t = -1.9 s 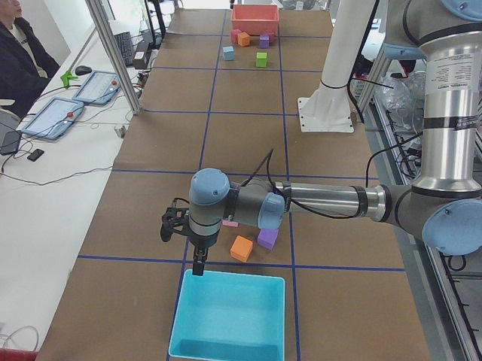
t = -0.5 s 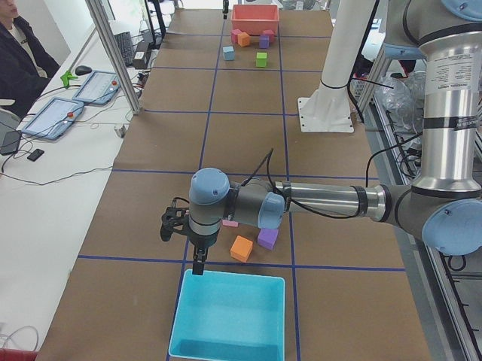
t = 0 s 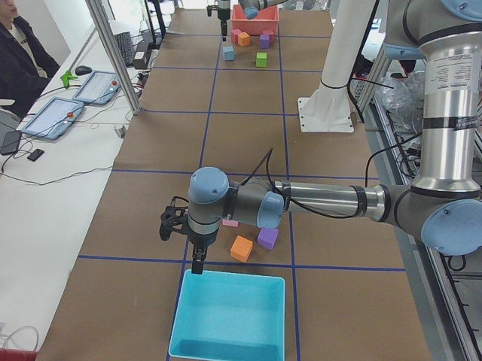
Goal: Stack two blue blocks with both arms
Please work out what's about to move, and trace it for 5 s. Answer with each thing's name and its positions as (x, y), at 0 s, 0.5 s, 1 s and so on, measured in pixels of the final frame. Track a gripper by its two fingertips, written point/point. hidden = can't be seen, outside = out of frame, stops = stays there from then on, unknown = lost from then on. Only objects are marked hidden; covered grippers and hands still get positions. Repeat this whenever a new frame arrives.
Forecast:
light blue block: (228, 53) (228, 53) (228, 53) (228, 53) (228, 53) (228, 53) (224, 55) (220, 56) (227, 69) (234, 81) (240, 91)
robot's left gripper: (197, 270)/(202, 243) (197, 270)/(201, 242) (196, 270)/(201, 242) (196, 269)/(200, 242) (190, 265)/(194, 238) (189, 265)/(193, 237) (176, 252)/(180, 226) (169, 216)/(171, 194) (176, 191)/(177, 173) (190, 175)/(189, 159) (199, 172)/(198, 157)
robot's right gripper: (224, 40)/(222, 34) (225, 48)/(223, 41) (224, 52)/(222, 45) (226, 53)/(223, 45) (227, 54)/(225, 47) (227, 56)/(226, 51) (223, 58)/(222, 53) (218, 59)/(217, 55) (226, 75)/(226, 70) (235, 86)/(236, 82) (244, 97)/(245, 92)

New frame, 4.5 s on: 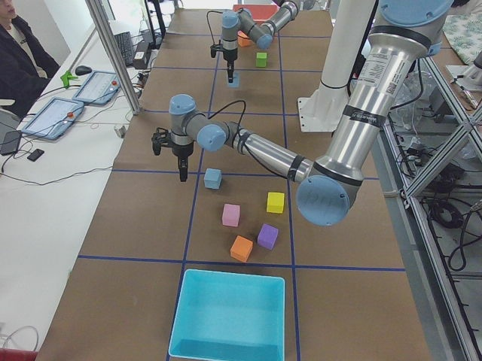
light blue block: (233, 80) (239, 90) (245, 100) (249, 107) stops
light blue block: (212, 178) (212, 178) (212, 178) (212, 178) (212, 178) (212, 178) (212, 178) (212, 178) (212, 178) (217, 150) (222, 120)
robot's left gripper: (189, 176)/(188, 160) (198, 172)/(197, 157) (200, 174)/(201, 160) (199, 176)/(203, 161) (200, 175)/(204, 161) (200, 177)/(204, 162) (205, 184)/(211, 170) (211, 184)/(216, 170) (211, 186)/(216, 174) (212, 163)/(215, 155) (222, 127)/(223, 118)
robot's right gripper: (234, 85)/(235, 81) (244, 96)/(244, 91) (246, 105)/(247, 99) (247, 109)/(248, 103) (246, 109)/(247, 104) (244, 108)/(245, 98) (238, 97)/(239, 87) (237, 94)/(238, 85) (234, 91)/(236, 82) (226, 74)/(227, 66) (218, 54)/(218, 47)

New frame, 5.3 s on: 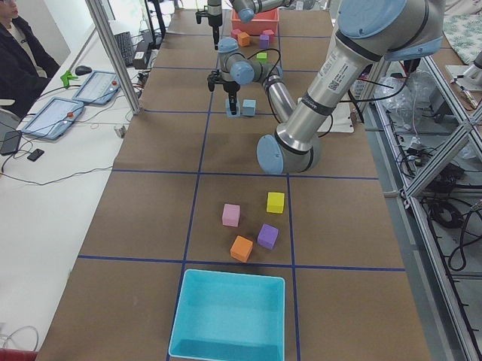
light blue block: (233, 108) (241, 101) (247, 97) stops
robot's left gripper: (234, 115)/(234, 107) (247, 106)/(247, 98) (248, 104)/(248, 97) (247, 103)/(247, 96) (249, 104)/(249, 97) (249, 104)/(249, 97) (245, 99)/(246, 88) (223, 95)/(225, 83) (179, 137)/(187, 121) (153, 193)/(164, 172) (157, 246)/(168, 220)
robot's right gripper: (217, 49)/(216, 42) (214, 46)/(214, 38) (214, 46)/(214, 38) (214, 46)/(214, 38) (214, 46)/(214, 38) (214, 46)/(214, 38) (214, 46)/(214, 38) (214, 46)/(214, 39) (208, 37)/(208, 30) (202, 14)/(202, 8) (204, 9)/(203, 3)

